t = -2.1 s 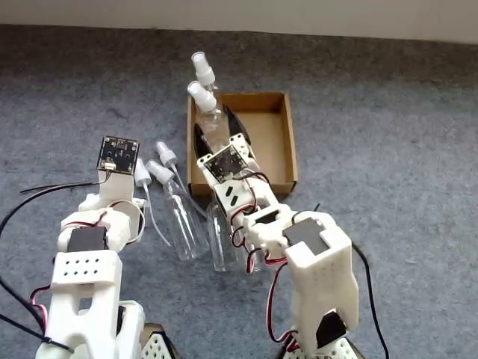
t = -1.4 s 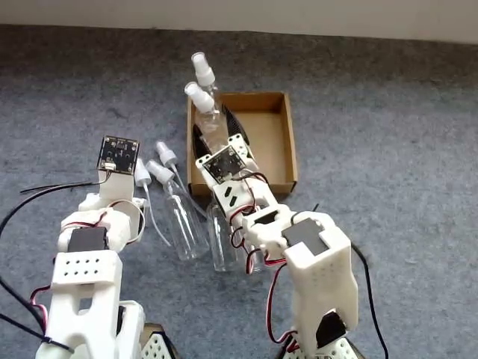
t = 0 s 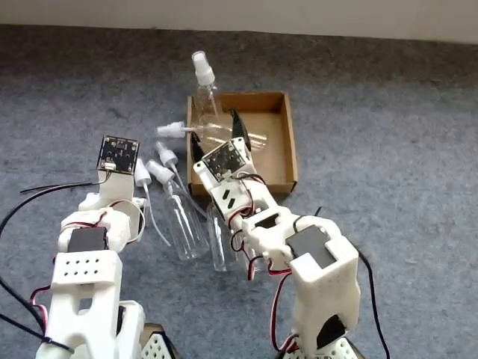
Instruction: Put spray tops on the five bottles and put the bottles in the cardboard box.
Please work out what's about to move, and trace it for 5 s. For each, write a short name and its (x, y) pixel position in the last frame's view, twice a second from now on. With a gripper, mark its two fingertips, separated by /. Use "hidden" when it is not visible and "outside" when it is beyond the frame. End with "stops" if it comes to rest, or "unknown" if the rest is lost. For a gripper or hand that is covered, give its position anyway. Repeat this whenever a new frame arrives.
clear plastic bottle: (232, 138) (238, 136) (238, 135) (237, 137) (233, 140) (230, 143) (222, 161) (214, 179) (294, 177) (346, 197) (346, 216)
white spray top with tube: (181, 129) (181, 128) (181, 127) (182, 125) (183, 121) (184, 116) (168, 119) (152, 122) (146, 123) stops
left gripper: (134, 191)/(121, 189) (134, 191)/(121, 189) (134, 191)/(121, 189) (134, 191)/(121, 189) (134, 191)/(121, 189) (134, 191)/(121, 189) (126, 190)/(112, 190) (117, 190)/(102, 190) (99, 170)/(82, 171) (108, 135)/(86, 136) (124, 123)/(101, 124)
right gripper: (193, 132)/(233, 109) (203, 137)/(217, 124) (220, 149)/(234, 133) (223, 152)/(239, 132) (225, 154)/(240, 134) (228, 156)/(241, 136) (220, 174)/(235, 154) (213, 193)/(228, 172) (286, 189)/(304, 167) (334, 210)/(357, 190) (335, 228)/(360, 211)

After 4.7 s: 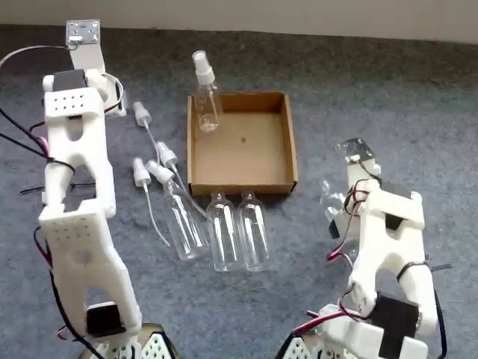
clear plastic bottle: (344, 215) (348, 216) (353, 216) (357, 217) (357, 220) (356, 222) (352, 221) (344, 221) (344, 217) (345, 212) (301, 189)
white spray top with tube: (145, 183) (140, 184) (136, 185) (131, 185) stops
left gripper: (119, 120)/(96, 121) (127, 125)/(104, 126) (135, 130)/(113, 131) (143, 135)/(121, 136) (131, 124)/(110, 125) (116, 145)/(95, 142) (104, 193)/(83, 184) (105, 208)/(83, 200) (104, 207)/(83, 199) (103, 202)/(82, 195) (132, 131)/(105, 126)
right gripper: (332, 228)/(357, 210) (336, 228)/(361, 212) (340, 227)/(366, 214) (344, 227)/(370, 215) (343, 230)/(370, 219) (342, 228)/(369, 218) (337, 219)/(365, 210) (325, 212)/(357, 203) (325, 204)/(357, 196) (327, 194)/(358, 188) (279, 170)/(312, 159)

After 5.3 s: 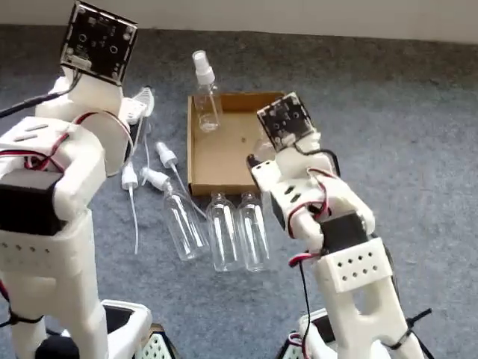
clear plastic bottle: (275, 175) (268, 180) (261, 185) (257, 190) (258, 193) (258, 194) (258, 194) (258, 194) (258, 194) (258, 194) (247, 202)
white spray top with tube: (131, 186) (131, 186) (131, 186) (131, 186) (131, 186) (131, 186) (131, 186) (129, 187) (125, 185) (91, 134) (163, 104)
white spray top with tube: (164, 184) (164, 184) (164, 184) (164, 184) (164, 184) (164, 184) (164, 185) (148, 192) (145, 197) (144, 199) hidden
left gripper: (149, 88)/(119, 85) (150, 89)/(121, 86) (151, 89)/(122, 86) (117, 103)/(88, 102) (69, 143)/(40, 142) (118, 164)/(88, 160) (142, 169)/(113, 162) (138, 174)/(115, 168) (133, 172)/(117, 168) (99, 120)/(82, 118) (176, 73)/(154, 67)
right gripper: (250, 156)/(285, 141) (244, 164)/(278, 148) (238, 172)/(272, 154) (235, 180)/(267, 161) (235, 183)/(266, 165) (235, 183)/(266, 165) (235, 183)/(266, 165) (235, 183)/(266, 165) (235, 183)/(266, 165) (235, 183)/(266, 165) (224, 191)/(255, 171)

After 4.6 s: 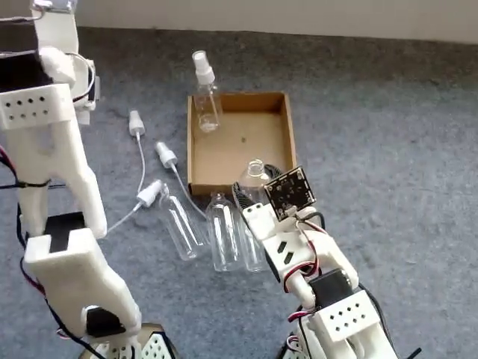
clear plastic bottle: (258, 194) (244, 204) (236, 212) (236, 214) (236, 214) (239, 214) (242, 213) (243, 212) (243, 212) (249, 198) (250, 174)
white spray top with tube: (82, 121) (183, 99) (258, 88) (277, 96) (271, 114) (260, 144) (249, 174) (244, 180) (242, 183) (254, 166) (260, 136)
left gripper: (91, 107)/(73, 105) (198, 65)/(174, 58) (276, 43)/(251, 32) (298, 54)/(274, 42) (291, 82)/(269, 70) (276, 126)/(256, 113) (261, 169)/(243, 157) (258, 161)/(239, 155) (249, 154)/(231, 152) (217, 157)/(193, 148) (179, 163)/(149, 150)
right gripper: (235, 183)/(266, 165) (221, 194)/(252, 172) (213, 200)/(243, 178) (212, 201)/(242, 179) (212, 203)/(244, 181) (215, 204)/(250, 182) (218, 204)/(255, 183) (220, 201)/(257, 179) (219, 198)/(255, 180) (227, 181)/(266, 165) (231, 156)/(272, 140)

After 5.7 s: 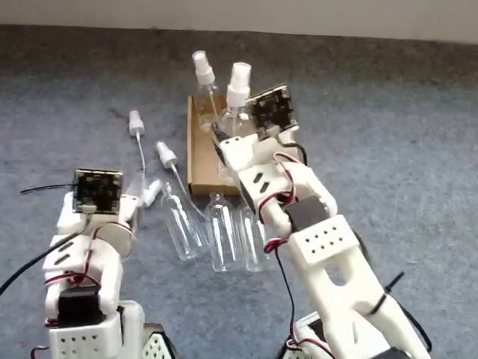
clear plastic bottle: (234, 141) (221, 135) (213, 137) (212, 137) (210, 137) (212, 136) (214, 135) (215, 134) stops
white spray top with tube: (238, 95) (221, 94) (211, 100) (208, 103) (204, 104) (206, 104) (208, 103) (210, 102) (213, 100) stops
left gripper: (141, 173)/(118, 174) (131, 174)/(109, 175) (125, 175)/(104, 177) stops
right gripper: (214, 124)/(251, 105) (199, 117)/(233, 99) (192, 118)/(222, 103) (190, 120)/(219, 104) (189, 120)/(215, 103) (192, 119)/(217, 102) (193, 118)/(220, 102) (195, 117)/(221, 101) (197, 116)/(224, 98) (197, 115)/(226, 96) (196, 111)/(227, 92)

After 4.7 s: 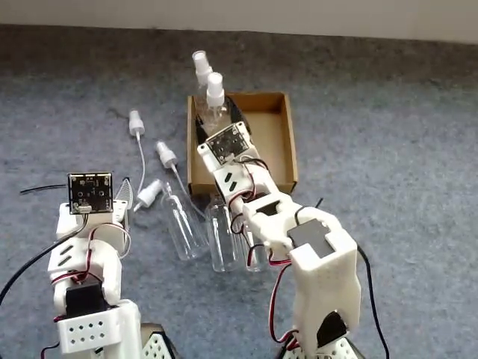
white spray top with tube: (215, 97) (217, 101) (219, 105) (220, 107) hidden (220, 107) stops
clear plastic bottle: (253, 233) (253, 233) (253, 233) (253, 233) (253, 233) (253, 233) (253, 233) (253, 233) (276, 238) (313, 236) (368, 220)
right gripper: (197, 114)/(227, 96) (196, 109)/(227, 89) (195, 103)/(228, 82) (193, 91)/(227, 69) (201, 114)/(236, 93) (224, 184)/(256, 165) (239, 240)/(267, 220) (239, 248)/(267, 230) (266, 254)/(291, 238) (304, 252)/(328, 241) (354, 233)/(382, 233)

